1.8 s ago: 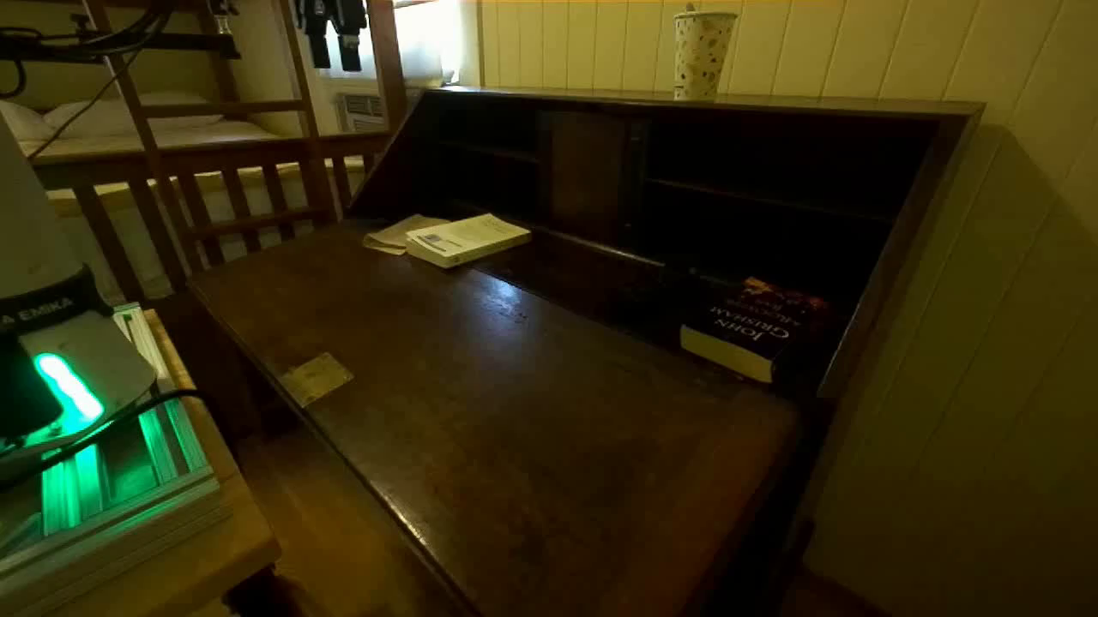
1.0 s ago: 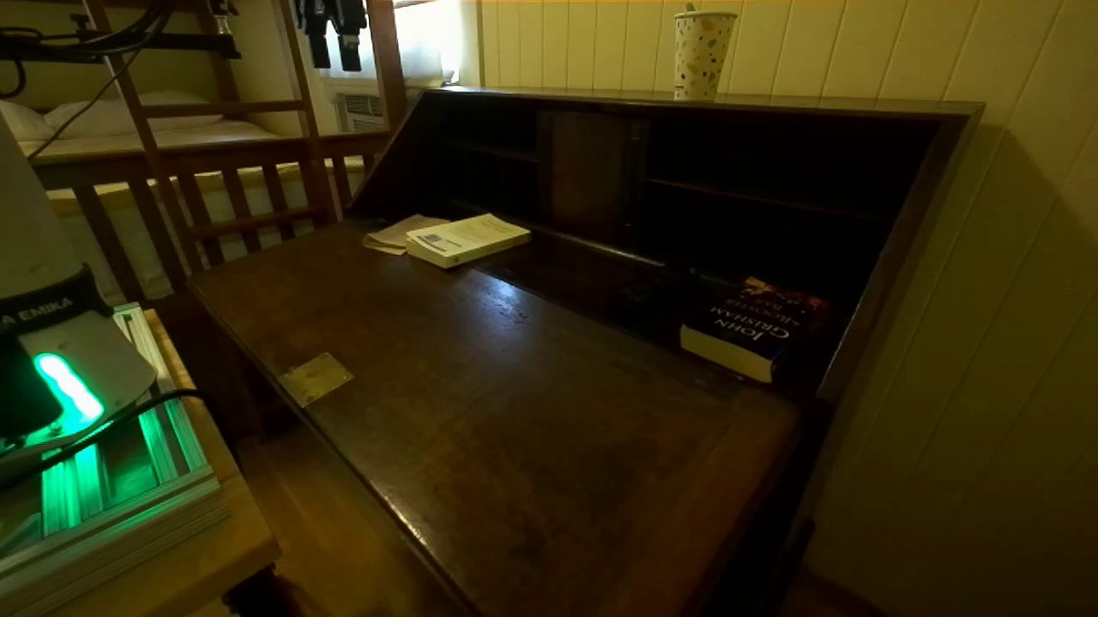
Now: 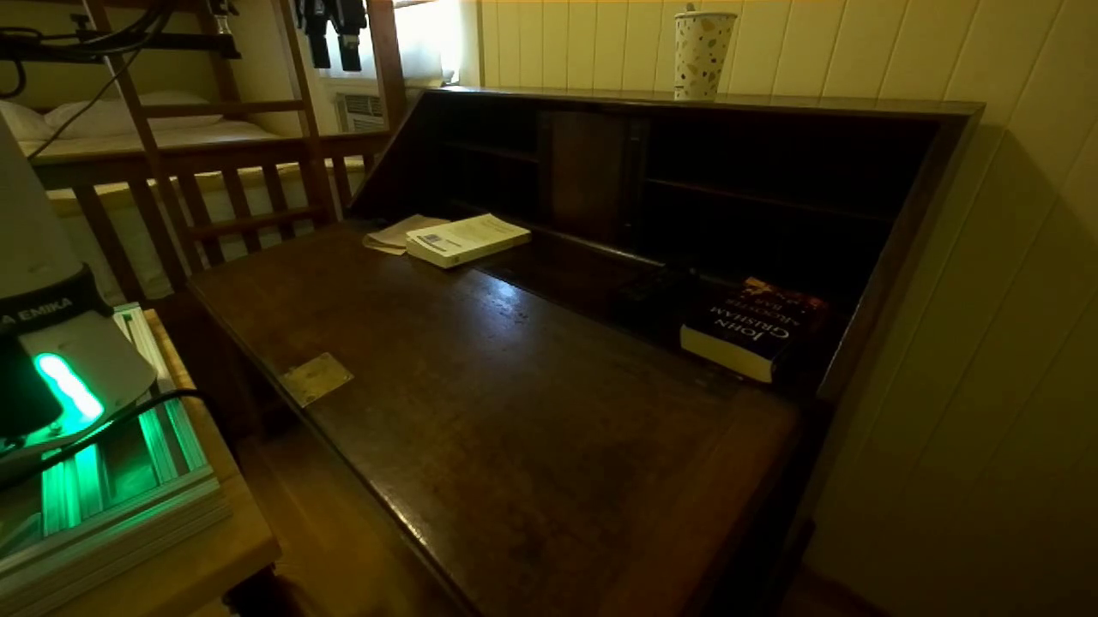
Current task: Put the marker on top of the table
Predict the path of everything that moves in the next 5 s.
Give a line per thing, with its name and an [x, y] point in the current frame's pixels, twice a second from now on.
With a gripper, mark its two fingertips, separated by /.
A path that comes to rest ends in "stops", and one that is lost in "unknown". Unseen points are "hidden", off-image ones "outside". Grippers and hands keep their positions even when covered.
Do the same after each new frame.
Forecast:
black robot gripper: [323, 67]/[352, 70] [356, 57]/[388, 56] [388, 48]/[424, 41] [406, 45]/[440, 38] [407, 45]/[441, 38] outside outside outside outside outside outside

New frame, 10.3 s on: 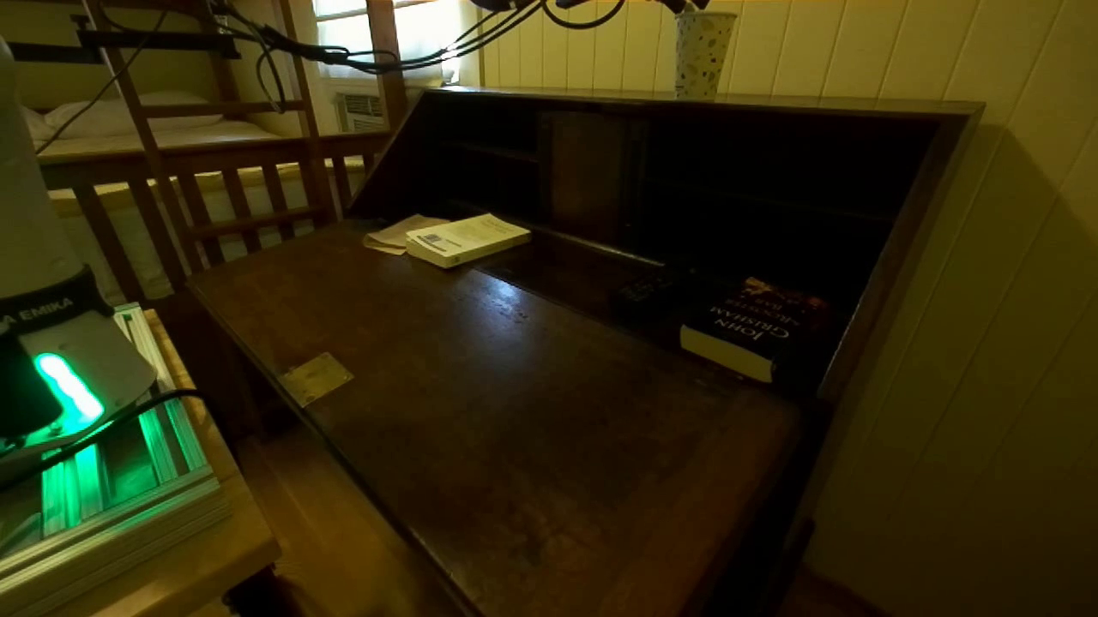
marker with black cap: [693, 50] [693, 50] [693, 46] [700, 33] [706, 21] [709, 10] [710, 2] hidden hidden hidden [585, 3]

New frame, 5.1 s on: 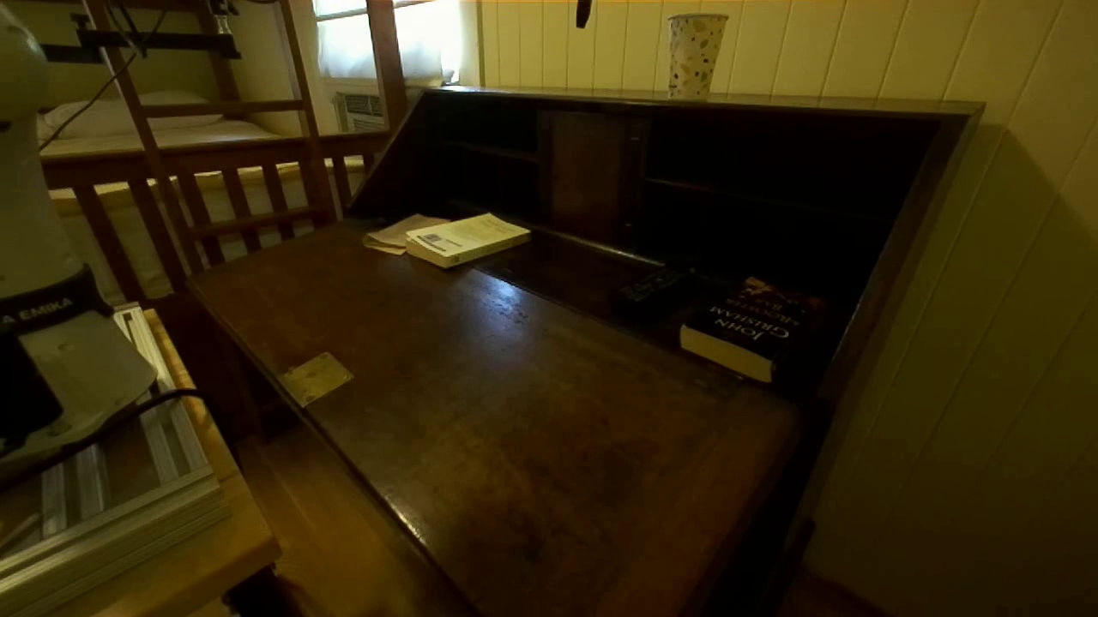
marker with black cap: [585, 3] [571, 34] [558, 70] [551, 111] [552, 153] [562, 178] [570, 202] [565, 211] [577, 230] [592, 252] [597, 259]
black robot gripper: outside outside [564, 31]/[575, 35] [555, 75]/[566, 81] [552, 117]/[564, 122] [558, 147]/[570, 151] [563, 175]/[575, 177] [557, 185]/[571, 187] [544, 182]/[575, 184] [528, 177]/[583, 178] [528, 159]/[584, 163]

